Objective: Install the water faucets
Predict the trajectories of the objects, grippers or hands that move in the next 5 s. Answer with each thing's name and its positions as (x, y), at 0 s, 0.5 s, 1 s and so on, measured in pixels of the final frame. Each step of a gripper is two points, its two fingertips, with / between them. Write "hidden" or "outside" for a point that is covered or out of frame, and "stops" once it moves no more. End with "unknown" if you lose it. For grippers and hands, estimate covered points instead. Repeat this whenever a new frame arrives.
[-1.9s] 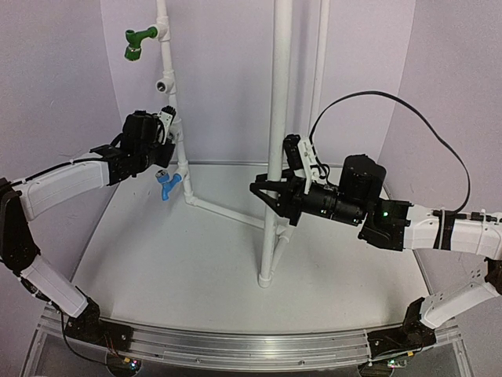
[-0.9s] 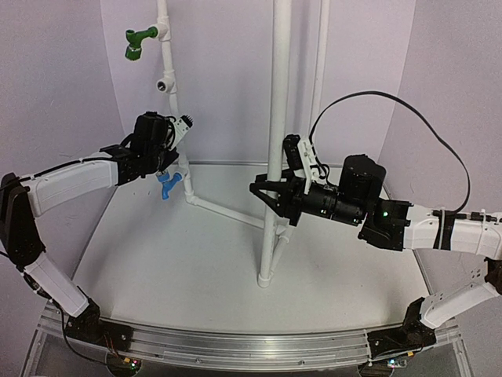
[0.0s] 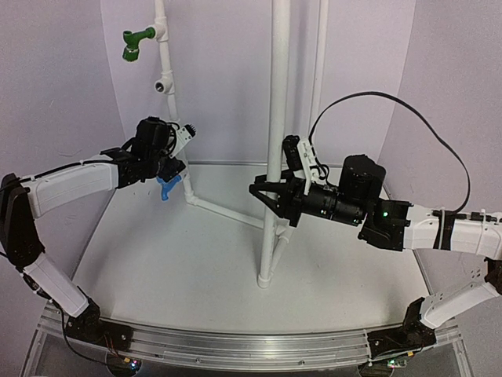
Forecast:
left gripper: (160, 142)/(185, 167) (145, 138)/(168, 153) (137, 140)/(152, 153) (137, 140)/(138, 168) (137, 139)/(147, 171) (150, 136)/(162, 166) (159, 132)/(168, 154) (161, 134)/(167, 148) (162, 137)/(166, 142) stops

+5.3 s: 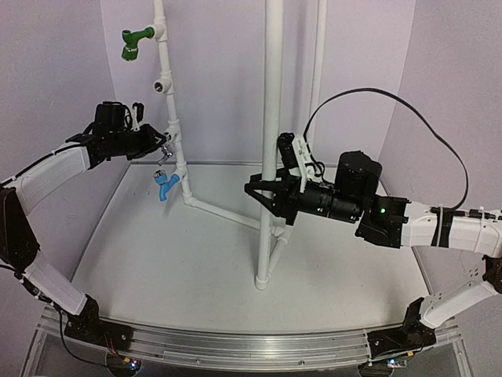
chrome faucet: (165, 148) (165, 148) (161, 149) (160, 150) (159, 150) (158, 150) (154, 149) stops
left gripper: (166, 137)/(166, 141) (168, 136)/(170, 141) (167, 138)/(170, 145) (162, 131)/(156, 143) (166, 140)/(166, 149) (163, 147)/(168, 155) (158, 147)/(163, 154) (153, 144)/(160, 150) (145, 137)/(144, 152) (141, 134)/(135, 159) (150, 141)/(148, 166)

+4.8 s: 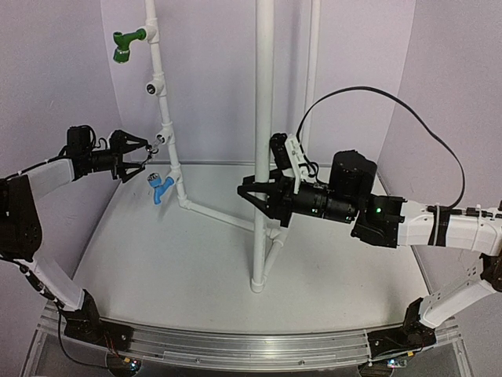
chrome faucet: (152, 149) (152, 149) (152, 149) (152, 149) (151, 149) (146, 148) (144, 145) stops
left gripper: (148, 142)/(146, 167) (158, 140)/(156, 164) (165, 140)/(162, 161) (164, 141)/(160, 160) (163, 142)/(156, 159) (160, 145)/(151, 152) (162, 144)/(149, 143) (153, 124)/(139, 126) (137, 125)/(127, 144) (142, 132)/(136, 159) (155, 135)/(147, 152)

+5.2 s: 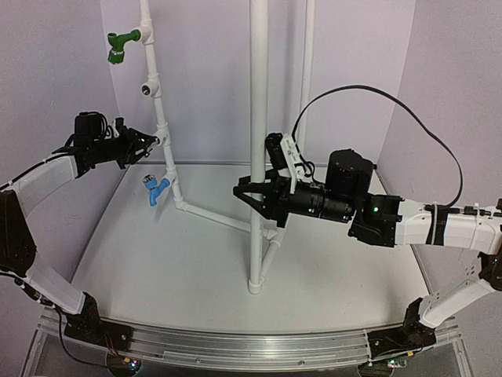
chrome faucet: (144, 144) (149, 142) (155, 141) (156, 141) (156, 141) (156, 141) (156, 142) (158, 143) (158, 147) (152, 150) (149, 148)
left gripper: (158, 139)/(149, 150) (166, 142)/(153, 145) (175, 146)/(157, 140) (185, 152)/(154, 135) (142, 118)/(127, 121) (133, 130)/(135, 154) (145, 127)/(153, 151) (160, 133)/(160, 145) (162, 140)/(160, 146) (161, 149)/(154, 146) (167, 158)/(153, 146)

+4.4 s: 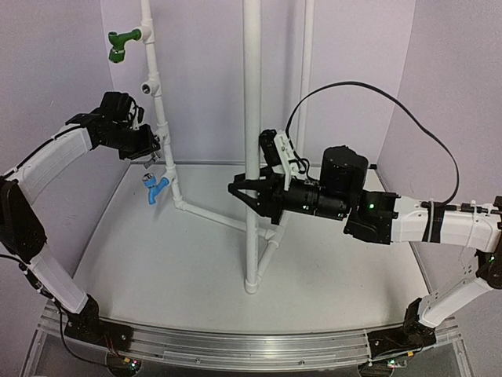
chrome faucet: (153, 151) (150, 149) (147, 147) (147, 146) (147, 146) (147, 146) (147, 146) (146, 146) (145, 144) stops
left gripper: (160, 146)/(155, 145) (166, 155)/(153, 146) (166, 156)/(149, 144) (135, 122)/(125, 127) (138, 127)/(130, 139) (146, 133)/(139, 153) (152, 137)/(145, 159) (154, 139)/(145, 155) (156, 143)/(144, 148) (167, 147)/(146, 140) (174, 142)/(144, 132)

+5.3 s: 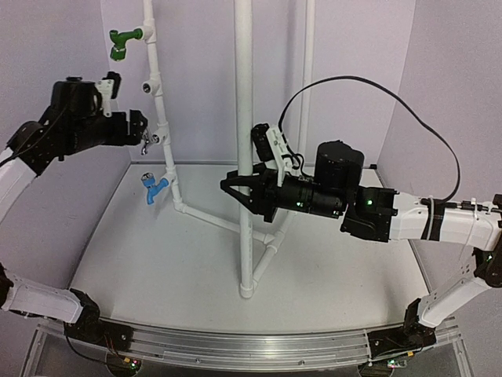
chrome faucet: (147, 140) (147, 140) (147, 140) (149, 140) (155, 143) (155, 145) stops
left gripper: (147, 124)/(133, 129) (159, 125)/(143, 137) (152, 132)/(146, 135) (160, 140)/(150, 136) (181, 152)/(157, 140) (178, 146)/(146, 137) (139, 116)/(123, 130) (150, 129)/(140, 142) (160, 139)/(155, 152) (163, 139)/(157, 142) (166, 139)/(160, 138)

